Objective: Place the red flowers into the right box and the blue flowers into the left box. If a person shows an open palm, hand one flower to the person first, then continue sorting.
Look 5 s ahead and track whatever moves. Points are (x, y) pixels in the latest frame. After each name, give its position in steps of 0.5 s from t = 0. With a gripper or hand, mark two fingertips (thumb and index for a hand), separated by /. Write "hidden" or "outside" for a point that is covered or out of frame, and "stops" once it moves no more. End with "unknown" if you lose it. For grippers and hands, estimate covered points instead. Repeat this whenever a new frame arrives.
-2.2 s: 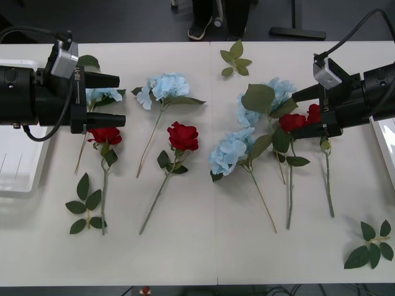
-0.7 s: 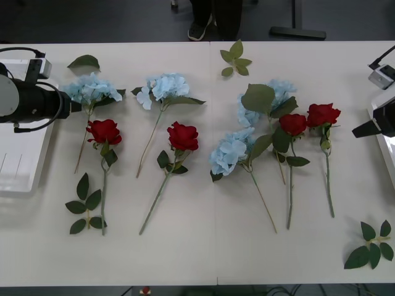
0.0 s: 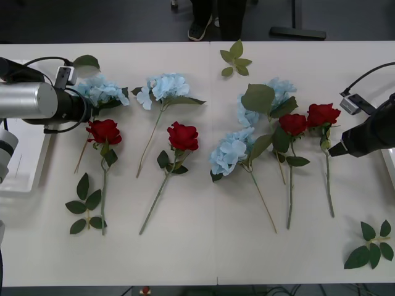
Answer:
blue hydrangea: (94, 104) (94, 104) (94, 105) (78, 81) (54, 44) hidden hidden (4, 113) stops
red rose: (325, 139) (325, 139) (325, 139) (326, 138) (344, 115) (368, 81) hidden hidden hidden (381, 54) (341, 43)
human hand: outside outside outside outside outside outside (154, 6)/(172, 28) (126, 15)/(152, 63) (128, 17)/(153, 66) (137, 18)/(163, 68) (139, 16)/(164, 67)
robot's left gripper: (96, 112)/(69, 109) (104, 121)/(77, 116) (94, 121)/(90, 120) (84, 107)/(83, 106) (5, 55)/(4, 55) outside outside outside outside outside outside
robot's right gripper: (332, 151)/(357, 139) (318, 154)/(344, 140) (309, 157)/(336, 146) (322, 151)/(326, 149) (322, 139)/(323, 139) outside outside outside outside outside (340, 49)/(340, 49)

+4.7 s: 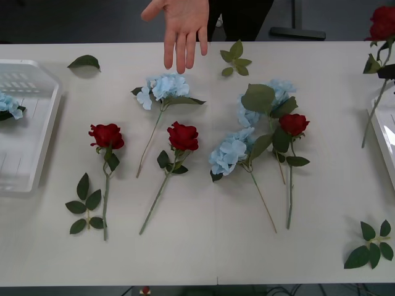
red rose: (381, 54) (315, 35) (268, 21) (233, 10) (223, 7) (219, 6) (216, 5) hidden hidden hidden hidden
human hand: (142, 18)/(168, 68) (137, 15)/(162, 66) (164, 16)/(174, 61) (213, 20)/(197, 54) (216, 20)/(196, 51) (208, 18)/(189, 49) (209, 18)/(192, 48) outside outside outside outside
robot's left gripper: outside outside outside outside outside outside outside outside outside outside (91, 128)/(64, 118)
robot's right gripper: (379, 71)/(380, 71) (315, 36)/(316, 35) outside outside outside outside outside outside (235, 56)/(249, 17) (286, 122)/(295, 92) (310, 153)/(329, 131)

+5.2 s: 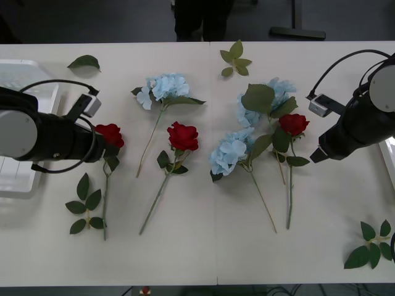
red rose: (107, 160) (107, 160) (107, 160) (107, 160) (114, 162) (131, 133) (166, 96) (201, 64) (225, 44) (229, 38) (230, 38)
red rose: (291, 152) (291, 152) (291, 152) (291, 152) (290, 152) (284, 156) (301, 133) (348, 97) (393, 62) hidden hidden
robot's left gripper: (116, 150)/(89, 137) (110, 173)/(82, 161) (127, 165)/(98, 157) (125, 163)/(103, 157) (116, 158)/(116, 158) (135, 130)/(135, 130) (168, 93)/(168, 93) (215, 64)/(215, 64) (234, 36)/(234, 36) (239, 29)/(239, 29) (239, 29)/(239, 29)
robot's right gripper: (314, 157)/(338, 138) (291, 160)/(319, 148) (280, 161)/(308, 151) (280, 161)/(308, 151) (278, 158)/(292, 153) (284, 156)/(284, 156) (295, 134)/(295, 134) (346, 104)/(346, 104) outside outside outside

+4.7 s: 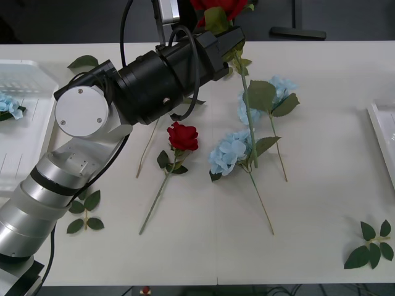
robot's right gripper: outside outside outside outside (371, 106)/(386, 91) (352, 120)/(346, 110) (330, 135)/(315, 126) (293, 136)/(280, 128) (264, 145)/(271, 129) (262, 137)/(281, 117) (264, 134)/(286, 112)

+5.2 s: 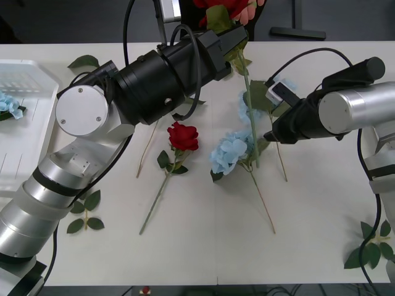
blue hydrangea with broad leaves: (268, 108) (268, 108) (267, 108) (266, 107) (265, 96) (272, 46) (273, 2) hidden hidden hidden hidden
human hand: (220, 1)/(236, 20) (218, 1)/(232, 20) (216, 1)/(228, 19) (216, 1)/(227, 18) (216, 1)/(227, 17) outside outside outside outside outside outside
robot's right gripper: (267, 135)/(290, 114) (262, 142)/(285, 123) (254, 135)/(276, 117) (265, 127)/(269, 123) (272, 122)/(272, 121) (270, 73)/(270, 72) outside outside outside outside outside

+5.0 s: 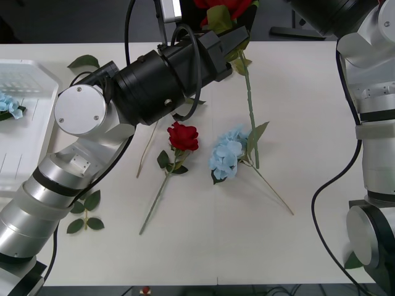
robot's right gripper: outside outside (237, 85)/(253, 56) (251, 130)/(259, 99) (262, 136)/(272, 113) (271, 147)/(272, 138) (271, 129)/(260, 126) (250, 126)/(239, 122) (213, 118)/(214, 113) (218, 111)/(218, 110) (218, 110)/(218, 110)

